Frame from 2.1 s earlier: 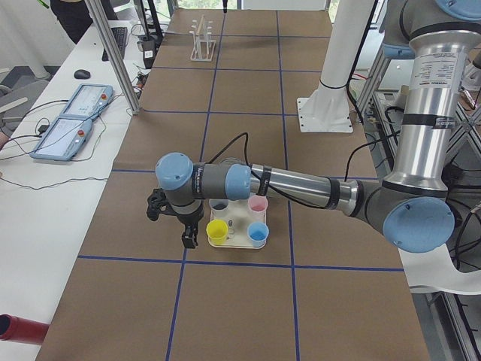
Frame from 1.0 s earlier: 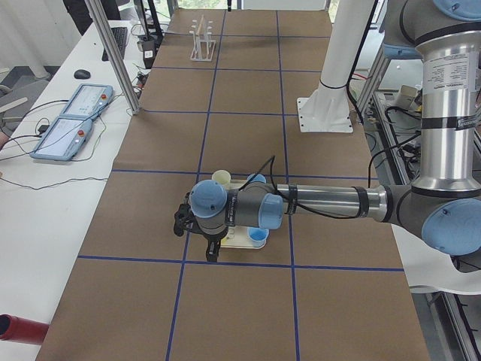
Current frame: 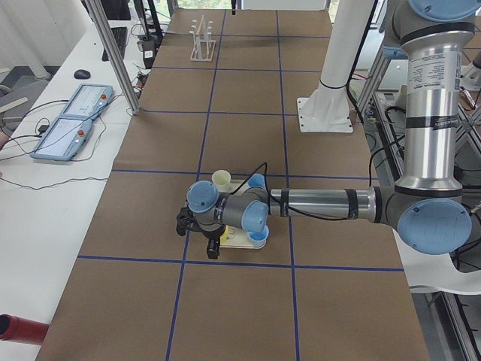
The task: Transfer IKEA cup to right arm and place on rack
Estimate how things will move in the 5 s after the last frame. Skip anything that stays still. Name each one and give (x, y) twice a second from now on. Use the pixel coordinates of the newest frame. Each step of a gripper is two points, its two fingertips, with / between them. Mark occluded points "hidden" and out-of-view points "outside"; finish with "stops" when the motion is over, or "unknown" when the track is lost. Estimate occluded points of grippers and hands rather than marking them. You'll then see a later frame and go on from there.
yellow cup: (217, 232) (217, 232) (217, 232) (218, 232) (216, 225) (206, 208) (201, 186) (201, 159) hidden hidden hidden
robot's left gripper: (217, 253)/(221, 230) (214, 255)/(218, 231) (212, 252)/(218, 229) (219, 250)/(223, 234) (218, 242)/(218, 241) (205, 228)/(205, 227) (199, 200)/(199, 199) (201, 174)/(201, 173) (210, 132)/(210, 132) (221, 102)/(221, 102) (226, 95)/(226, 94)
robot's right gripper: (235, 17)/(235, 12) (236, 19)/(235, 15) (235, 19)/(235, 15) (236, 20)/(235, 16) (236, 20)/(235, 16) (234, 20)/(233, 17) (232, 22)/(231, 20) (227, 28)/(226, 26) (220, 34)/(220, 32) (216, 50)/(216, 47) (218, 67)/(217, 65)

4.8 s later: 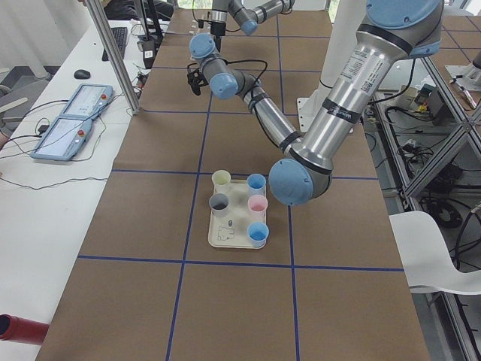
yellow cup: hidden hidden hidden hidden (223, 48) (224, 42) (227, 38) (230, 38) (233, 39) stops
robot's left gripper: (226, 96)/(226, 96) (226, 93)/(226, 92) (225, 85)/(225, 84) (224, 69)/(224, 69) (228, 60)/(228, 59) (230, 48)/(230, 47) (235, 41)/(234, 40) (238, 39)/(237, 39) (241, 41)/(241, 41) stops
robot's right gripper: (217, 62)/(216, 59) (219, 69)/(221, 71) (218, 62)/(222, 68) (220, 50)/(224, 61) (224, 38)/(227, 54) (225, 29)/(227, 47) (227, 23)/(227, 43) (232, 25)/(230, 45) (235, 28)/(232, 47) (236, 30)/(233, 47) (236, 33)/(234, 47)

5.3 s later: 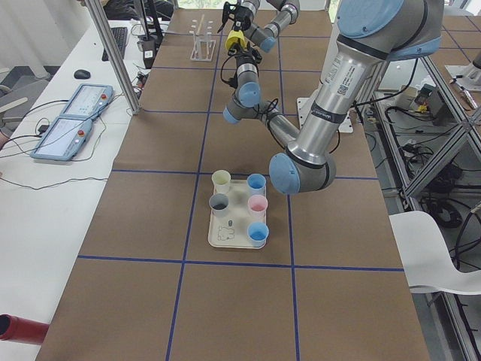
yellow cup: (235, 41) (224, 40) (212, 38) (201, 25) (207, 24) (212, 24) (212, 25) (211, 31) (210, 36) stops
robot's left gripper: (247, 43)/(240, 41) (248, 56)/(231, 46) (235, 74)/(222, 60) (229, 88)/(216, 73) (228, 92)/(215, 77) (227, 92)/(215, 78) (227, 92)/(215, 78) (227, 93)/(215, 78) (227, 94)/(214, 80) (214, 119)/(205, 100) (193, 155)/(188, 134)
robot's right gripper: (236, 33)/(234, 47) (230, 31)/(228, 44) (213, 32)/(212, 40) (202, 23)/(202, 24) (208, 23)/(208, 20) (213, 25)/(212, 20) (212, 27)/(211, 21) (211, 29)/(210, 23) stops

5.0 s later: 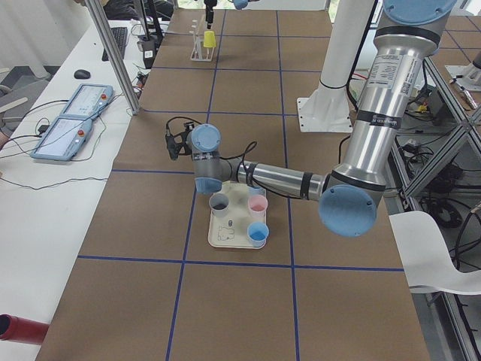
light blue cup: (258, 234) hidden hidden hidden (258, 234) (258, 234) (257, 234) (251, 221) (241, 201) (235, 169) (235, 121)
robot's left gripper: (193, 153)/(188, 132) (199, 207)/(198, 185) (222, 239)/(223, 216) (251, 251)/(250, 227) (260, 259)/(259, 235) (261, 255)/(261, 232) (261, 253)/(261, 237) (258, 238)/(258, 237) (246, 220)/(246, 219) (231, 167)/(230, 167) (227, 111)/(227, 110)
robot's right gripper: (210, 31)/(209, 24) (210, 31)/(209, 24) (211, 32)/(209, 25) (212, 34)/(211, 27) (212, 34)/(211, 28) (212, 34)/(211, 28) (212, 34)/(212, 28) (212, 34)/(212, 28) (212, 35)/(212, 29) (212, 39)/(214, 36) (215, 36)/(219, 39)

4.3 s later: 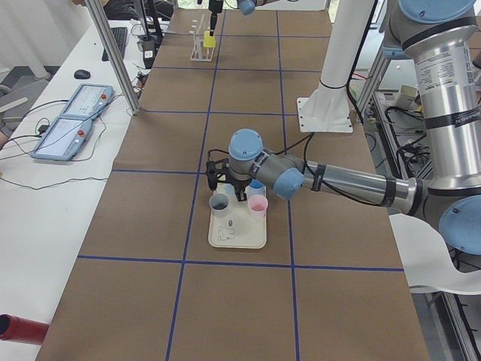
light blue cup: (235, 189) (235, 141) (235, 94) (236, 54) (239, 44) (243, 40) (249, 37) (252, 36) (253, 36) (253, 35) (240, 32)
robot's left gripper: (237, 192)/(237, 191) (226, 132)/(226, 131) (233, 90)/(233, 90) (240, 61)/(240, 60) (245, 49)/(244, 49) (249, 45)/(248, 45) (257, 42)/(256, 42) (260, 40)/(259, 39) (261, 40)/(260, 39) (262, 41)/(259, 39) (258, 57)/(243, 46)
robot's right gripper: (212, 38)/(213, 33) (212, 38)/(215, 39) (221, 31)/(224, 38) (229, 25)/(231, 37) (239, 26)/(241, 42) (246, 24)/(248, 43) (248, 23)/(250, 43) (249, 24)/(251, 44) (250, 25)/(252, 45) (250, 27)/(251, 42) (246, 22)/(247, 37)

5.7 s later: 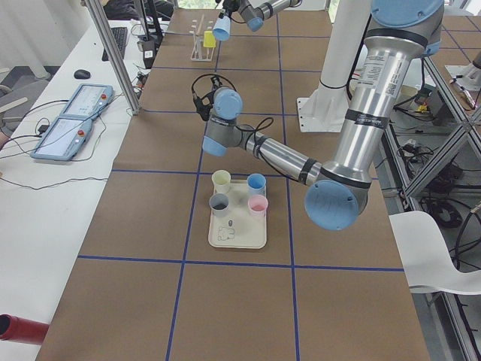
light blue cup: (222, 28) (215, 24) (207, 20) (207, 19) (208, 20) (209, 21) (210, 22) (210, 24) (210, 26) (211, 28) (211, 31)
robot's left gripper: (222, 109)/(213, 87) (203, 147)/(199, 125) (195, 182)/(195, 159) (193, 203)/(197, 180) (196, 202)/(199, 180) (196, 201)/(199, 179) (196, 201)/(199, 179) (196, 201)/(199, 178) (196, 200)/(200, 178) (199, 203)/(202, 180) (216, 216)/(217, 194)
robot's right gripper: (218, 21)/(218, 30) (205, 21)/(205, 23) (206, 16)/(205, 14) (209, 16)/(208, 11) (209, 19)/(208, 15) (209, 21)/(208, 17) (207, 22)/(207, 17) (208, 24)/(208, 19) (209, 27)/(209, 23) stops

